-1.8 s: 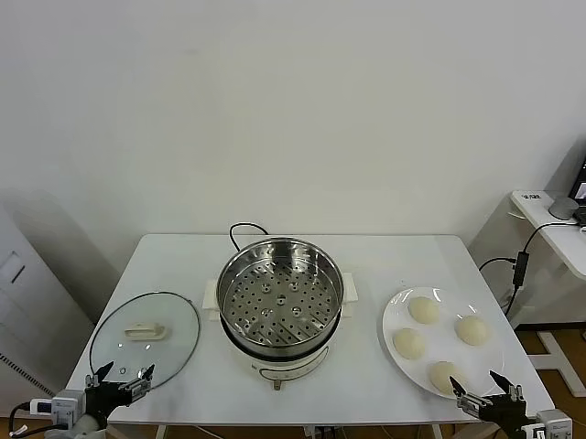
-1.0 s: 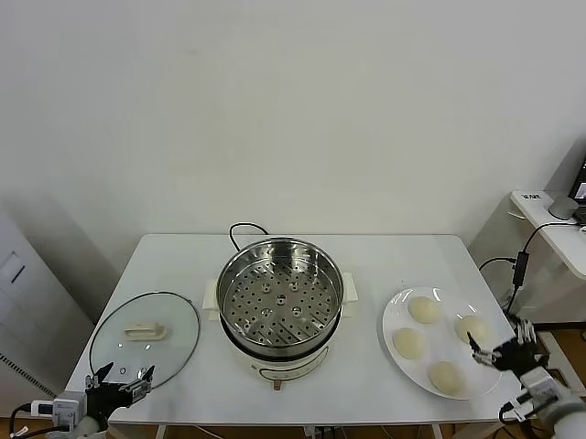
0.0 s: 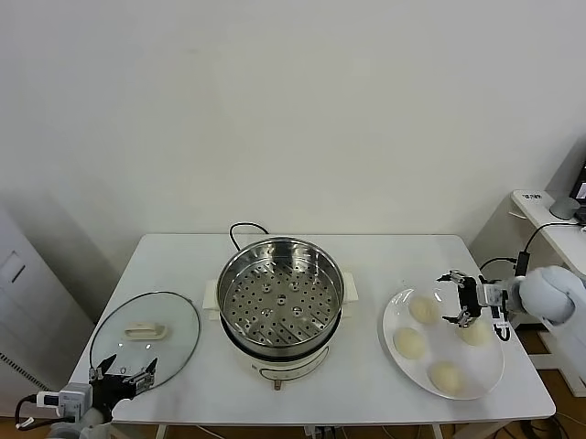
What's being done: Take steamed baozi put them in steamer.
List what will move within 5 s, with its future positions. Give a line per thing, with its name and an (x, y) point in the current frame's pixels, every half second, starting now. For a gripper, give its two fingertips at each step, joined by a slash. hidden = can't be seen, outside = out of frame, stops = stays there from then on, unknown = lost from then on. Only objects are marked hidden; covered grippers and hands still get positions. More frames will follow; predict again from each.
white baozi: (423, 310) (425, 308) (426, 306) (428, 304) (382, 283) (337, 262) (292, 241) (284, 262) (280, 271) stops
robot's right gripper: (440, 285)/(445, 319) (427, 291)/(436, 322) (420, 299)/(428, 321) (426, 287)/(433, 306) (388, 222)/(400, 240) (306, 215)/(326, 227) (280, 248)/(302, 252) (274, 270)/(295, 272) (266, 271)/(297, 275) (280, 250)/(315, 258) (357, 240)/(391, 261)

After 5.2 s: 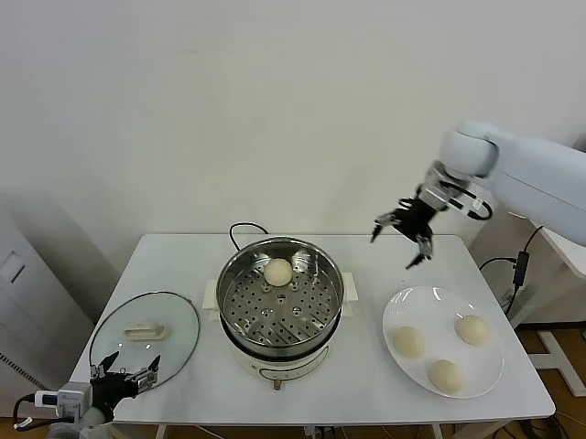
white baozi: (408, 343) (408, 343) (408, 343) (408, 343) (409, 339) (415, 321) (396, 273) (342, 247) (290, 251) (262, 275) (255, 292)
robot's right gripper: (383, 250)/(413, 278) (401, 287)/(422, 320) (406, 311)/(424, 344) (405, 324)/(421, 355) (408, 335)/(417, 353) (415, 319)/(422, 333) (392, 264)/(399, 279) (335, 244)/(340, 260) (292, 250)/(294, 265) (267, 275)/(267, 289) (259, 289)/(259, 304)

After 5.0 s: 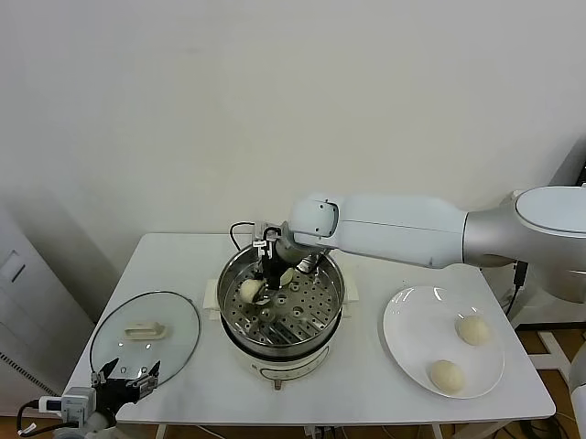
white baozi: (447, 377) (447, 377) (447, 377) (447, 377) (447, 377) (447, 377) (445, 370) (442, 353) (439, 336) (412, 290) (335, 260)
robot's right gripper: (259, 289)/(259, 304) (257, 282)/(256, 311) (310, 253)/(315, 288) (395, 271)/(408, 306) (425, 311)/(442, 347) (433, 338)/(452, 373) (442, 353)/(460, 387) (448, 367)/(458, 386) (448, 359)/(457, 375) (412, 277)/(420, 292) (331, 246)/(344, 259)

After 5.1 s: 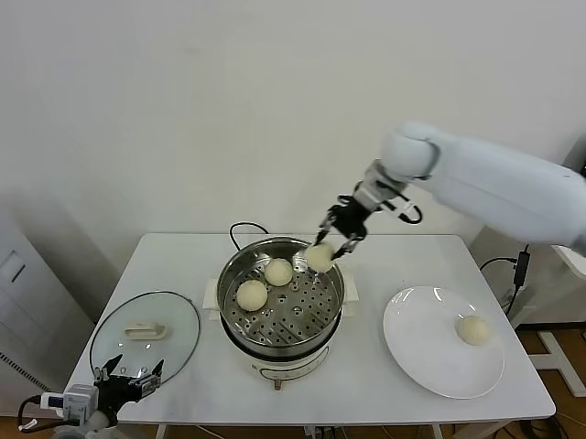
white baozi: (320, 257) (281, 301) (277, 327) stops
robot's right gripper: (316, 251)/(330, 263) (276, 297)/(294, 302) (271, 324)/(289, 323) (263, 330)/(295, 326) (287, 274)/(325, 280) (396, 235)/(426, 261) (461, 265)/(485, 296) (473, 292)/(493, 323) (469, 307)/(486, 338) (466, 320)/(479, 345) (472, 327)/(478, 337)

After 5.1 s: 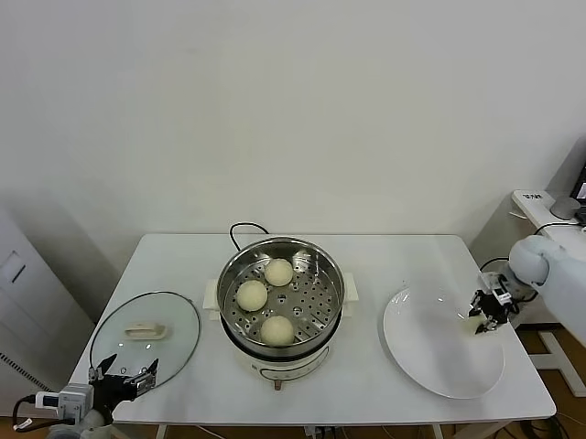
white baozi: (476, 324) (428, 295) (380, 266) (341, 262) (320, 276) (315, 293) (314, 299) stops
robot's left gripper: (115, 358)/(155, 361) (116, 358)/(156, 360) (118, 357)/(158, 361) (120, 357)/(160, 360) (120, 358)/(159, 361) (119, 358)/(158, 361) (118, 358)/(158, 361) (115, 357)/(155, 359) (113, 354)/(153, 355) (115, 344)/(155, 347) (97, 323)/(136, 336)
robot's right gripper: (472, 323)/(478, 334) (443, 286)/(447, 298) (381, 261)/(383, 274) (340, 256)/(340, 269) (320, 274)/(320, 287) (317, 289)/(317, 303) (314, 282)/(314, 313) (317, 237)/(311, 267) (351, 200)/(331, 223) (408, 212)/(378, 224) (451, 265)/(417, 268)

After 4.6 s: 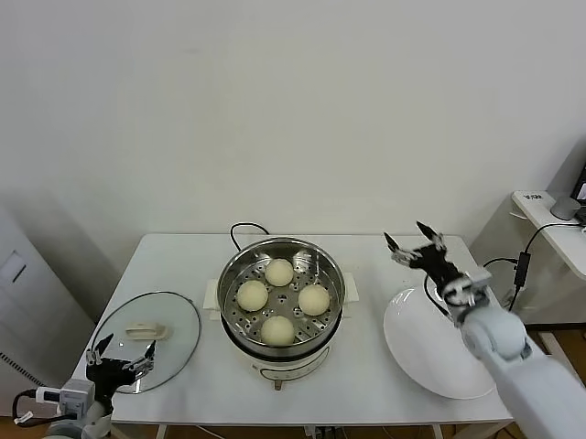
glass lid with cream handle: (145, 341) (145, 341) (145, 341) (145, 341) (142, 337) (137, 327) (132, 317) (133, 302) (147, 278) (180, 277) (218, 276)
robot's left gripper: (114, 341)/(154, 345) (97, 319)/(134, 335) (119, 318)/(138, 338) (135, 319)/(143, 339) (137, 311)/(143, 331) (140, 305)/(145, 322) (139, 305)/(141, 310) (123, 274)/(124, 276) (133, 249)/(134, 251) (176, 242)/(176, 244) (212, 246)/(212, 247)
robot's right gripper: (419, 222)/(388, 231) (455, 271)/(422, 273) (464, 291)/(430, 290) (462, 299)/(427, 298) (459, 300)/(425, 300) (458, 300)/(424, 300) (455, 299)/(421, 299) (457, 297)/(423, 298) (459, 292)/(425, 293) stops

